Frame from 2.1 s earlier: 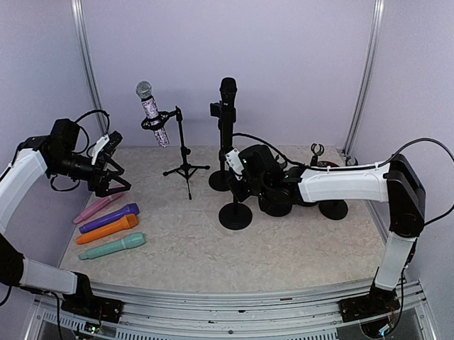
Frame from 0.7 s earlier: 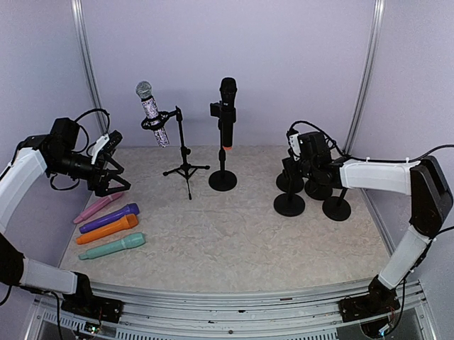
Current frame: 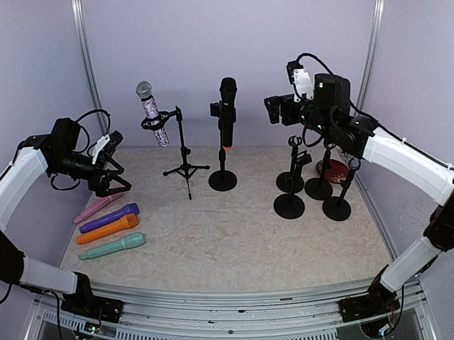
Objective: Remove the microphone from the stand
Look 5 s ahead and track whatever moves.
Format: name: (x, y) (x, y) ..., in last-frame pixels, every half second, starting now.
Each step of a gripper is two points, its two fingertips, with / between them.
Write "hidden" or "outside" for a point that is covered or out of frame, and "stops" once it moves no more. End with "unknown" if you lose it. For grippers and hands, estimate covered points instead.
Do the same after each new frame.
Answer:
black microphone with orange end: (228, 112) (228, 112) (228, 113) (222, 121) (208, 139) (208, 144) (207, 147) (207, 147) (206, 147) (206, 143) (221, 103)
black round-base stand with large holder: (223, 147) (223, 147) (223, 148) (216, 160) (201, 185) stops
robot's left gripper: (123, 171)/(130, 187) (119, 167)/(128, 182) (117, 165)/(127, 181) (119, 165)/(129, 180) (137, 168)/(143, 184) (160, 151)/(160, 169) (183, 143)/(179, 166) (191, 136)/(188, 159) (194, 139)/(188, 158) (192, 145)/(188, 155) (194, 144)/(192, 154)
robot's right gripper: (265, 102)/(295, 97) (218, 113)/(242, 102) (219, 113)/(230, 109) (217, 122)/(228, 117) (198, 146)/(206, 138) (203, 158)/(219, 140) (195, 130)/(210, 114) (187, 137)/(197, 125) (189, 137)/(196, 127) (190, 137)/(196, 127) (204, 92)/(210, 82)

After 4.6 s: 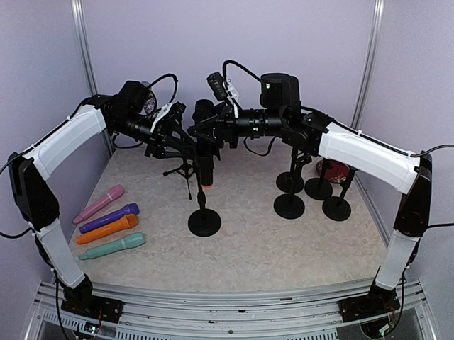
black microphone with orange end: (206, 142) (223, 98) (215, 106) (172, 139) (158, 146) (153, 165) (147, 190) (141, 215) (135, 237) stops
purple microphone: (111, 217) (111, 217) (111, 217) (111, 217) (111, 217) (111, 217) (109, 215) (108, 212) (107, 210) stops
teal microphone: (114, 246) (114, 246) (114, 246) (114, 246) (114, 246) (114, 246) (113, 241) (111, 236) (110, 231) stops
robot's left gripper: (193, 145)/(190, 155) (195, 144)/(193, 154) (185, 132)/(182, 159) (162, 138)/(156, 165) (157, 154)/(155, 160) (151, 167)/(150, 174) (140, 229)/(141, 236) (130, 237)/(133, 244) (131, 218)/(139, 234) (148, 214)/(154, 234) (153, 210)/(159, 230)
robot's right gripper: (190, 130)/(196, 120) (219, 70)/(226, 60) (201, 89)/(209, 78) (154, 126)/(164, 115) (140, 129)/(150, 119) (161, 123)/(185, 107) (221, 102)/(247, 93) (220, 138)/(245, 127) (212, 198)/(233, 184) (196, 204)/(215, 193) (195, 199)/(211, 191)

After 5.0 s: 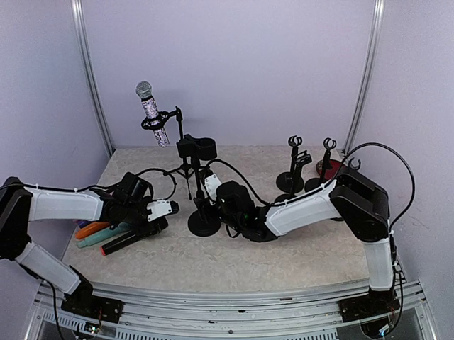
black round-base stand with large holder: (201, 186) (205, 182) (204, 180) (207, 154) (202, 140) (194, 136) (187, 134) (181, 130) (182, 130) (179, 124) (174, 121)
robot's left gripper: (154, 210)/(159, 230) (147, 202)/(154, 227) (146, 186)/(154, 215) (149, 179)/(147, 215) (161, 188)/(157, 212) (165, 192)/(163, 204) (164, 194)/(163, 199) (163, 194)/(163, 199) (166, 195)/(166, 200) (165, 188)/(166, 193) (164, 187)/(165, 191)
robot's right gripper: (195, 200)/(212, 191) (199, 194)/(206, 191) (200, 194)/(205, 191) (198, 163)/(203, 161) (185, 154)/(190, 154) (176, 152)/(181, 152) (170, 154)/(174, 153) (161, 153)/(162, 149) (161, 165)/(160, 151) (164, 155)/(184, 144) (163, 141)/(170, 138)

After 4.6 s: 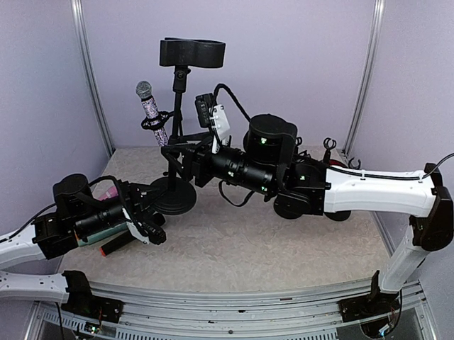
black round-base stand with large holder: (179, 124) (171, 119) (163, 115) (166, 122) (175, 135) (173, 136) (190, 146) (214, 158) (246, 167) (254, 168) (256, 169)
robot's left gripper: (165, 188)/(166, 193) (164, 186)/(164, 191) (163, 188)/(164, 193) (163, 191)/(165, 196) (167, 183)/(168, 189) (165, 180)/(166, 185) (166, 182)/(167, 188) (160, 164)/(160, 199) (132, 159)/(136, 192) (126, 149)/(135, 181) (132, 129)/(147, 149)
robot's right gripper: (163, 149)/(180, 140) (161, 143)/(167, 139) (153, 146)/(155, 141) (151, 153)/(147, 146) (164, 165)/(170, 147) (170, 157)/(185, 143) (160, 143)/(165, 139) (216, 159)/(221, 157) (241, 164)/(246, 162) (238, 162)/(262, 158) (247, 162)/(273, 160)

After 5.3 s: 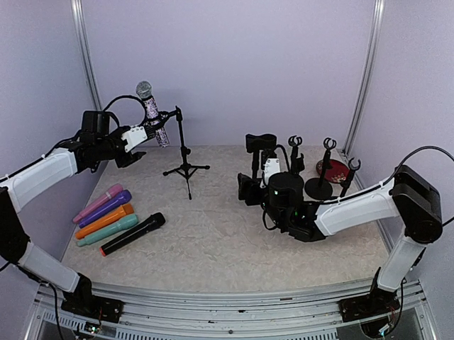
glittery microphone with silver head: (152, 113) (152, 113) (155, 112) (160, 114) (168, 128) (171, 146) (172, 148) (172, 148) (173, 149) (175, 146) (173, 138)
black tripod stand with shock mount: (179, 144) (179, 144) (180, 144) (184, 147) (193, 162) (200, 180) (201, 183) (201, 183) (201, 182) stops
robot's left gripper: (138, 136)/(144, 153) (142, 121)/(146, 137) (151, 125)/(152, 133) (159, 125)/(160, 127) (165, 139)/(165, 141) (170, 166)/(171, 168) (155, 137)/(166, 175) (149, 138)/(158, 162) (165, 137)/(172, 150) (174, 128)/(177, 135) (173, 122)/(177, 128)
robot's right gripper: (240, 175)/(263, 175) (229, 187)/(248, 186) (232, 179)/(249, 179) (233, 176)/(249, 176) (237, 172)/(252, 171) (211, 166)/(229, 160) (199, 172)/(216, 164) (202, 181)/(219, 173) (204, 178)/(217, 172) (205, 174)/(207, 173) (203, 175)/(205, 174)

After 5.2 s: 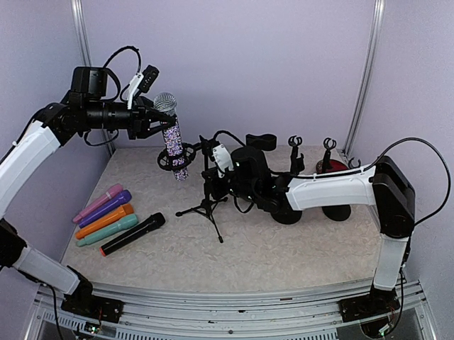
glittery microphone with silver head: (172, 135) (159, 117) (146, 142) (138, 162) (137, 174) (140, 187) (146, 198) (151, 203) stops
robot's left gripper: (171, 114)/(175, 121) (143, 66)/(147, 72) (137, 113)/(143, 124) (146, 157)/(147, 170) (143, 170)/(142, 182) (160, 192)/(155, 202) (162, 201)/(154, 211) (165, 200)/(157, 211) (164, 203)/(156, 215) (159, 187)/(149, 207) (133, 191)/(132, 218)
robot's right gripper: (204, 175)/(205, 174) (206, 175)/(208, 174) (207, 182)/(219, 175) (216, 176)/(237, 167) (227, 173)/(248, 166) (230, 173)/(251, 167) (231, 176)/(252, 169) (231, 177)/(251, 171) (230, 177)/(251, 171) (219, 184)/(235, 177) (214, 189)/(223, 186)

